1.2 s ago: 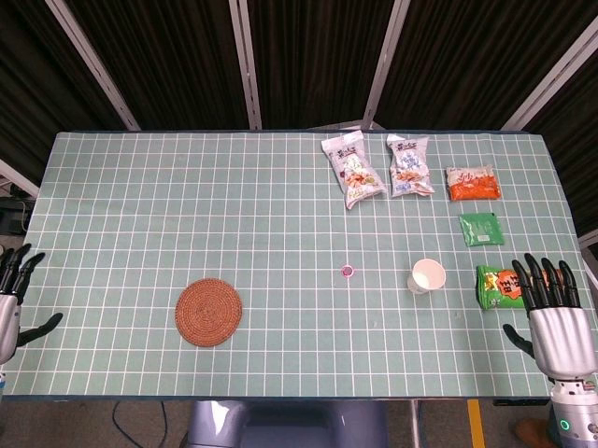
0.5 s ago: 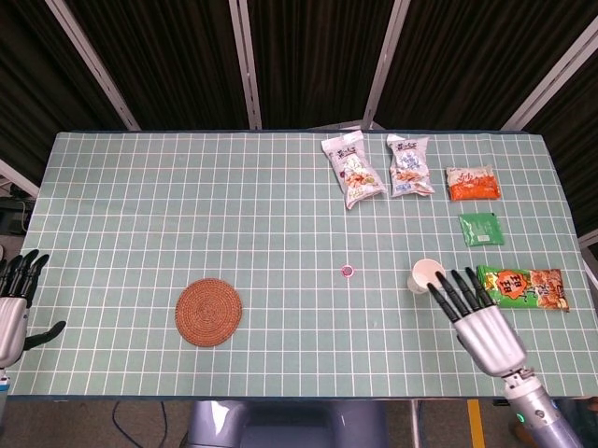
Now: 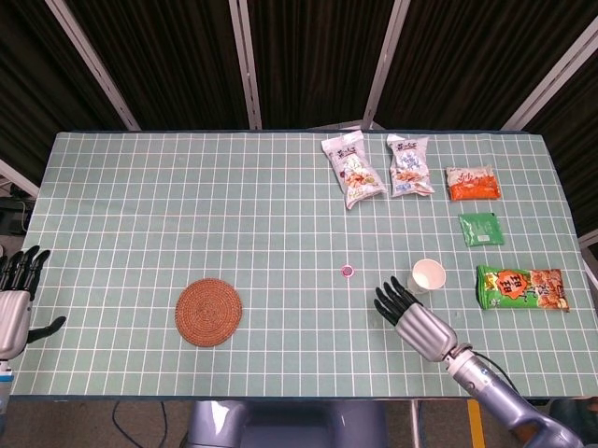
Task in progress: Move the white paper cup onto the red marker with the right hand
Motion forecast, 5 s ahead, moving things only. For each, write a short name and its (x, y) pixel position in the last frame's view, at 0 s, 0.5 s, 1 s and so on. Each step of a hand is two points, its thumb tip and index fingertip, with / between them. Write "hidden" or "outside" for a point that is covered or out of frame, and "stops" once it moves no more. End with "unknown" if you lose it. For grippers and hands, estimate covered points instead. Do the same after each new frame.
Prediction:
white paper cup: (426, 276) (426, 276) (428, 278) (424, 276) (402, 281) (390, 285) (391, 280) (393, 277) (396, 276) (389, 271) (374, 263)
right robot hand: (404, 320)/(376, 301) (443, 296)/(389, 273) (444, 288)/(400, 275) (431, 289)/(396, 275) (407, 295)/(386, 270) (395, 307)/(375, 262) (394, 312)/(364, 270) (391, 308)/(351, 282) (395, 298)/(360, 281) (389, 287)/(366, 266) (371, 276)/(358, 246)

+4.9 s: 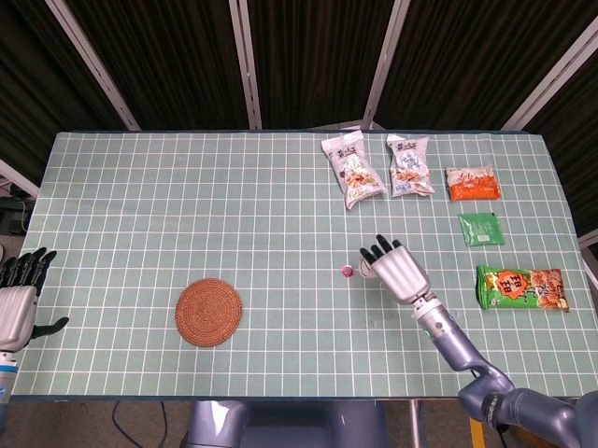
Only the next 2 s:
white paper cup: (378, 266) (355, 250) (342, 252) (339, 254) (350, 272)
right robot hand: (376, 278)/(362, 250) (352, 267)/(346, 230) (338, 268)/(333, 231) (335, 270)/(330, 233) (335, 288)/(328, 230)

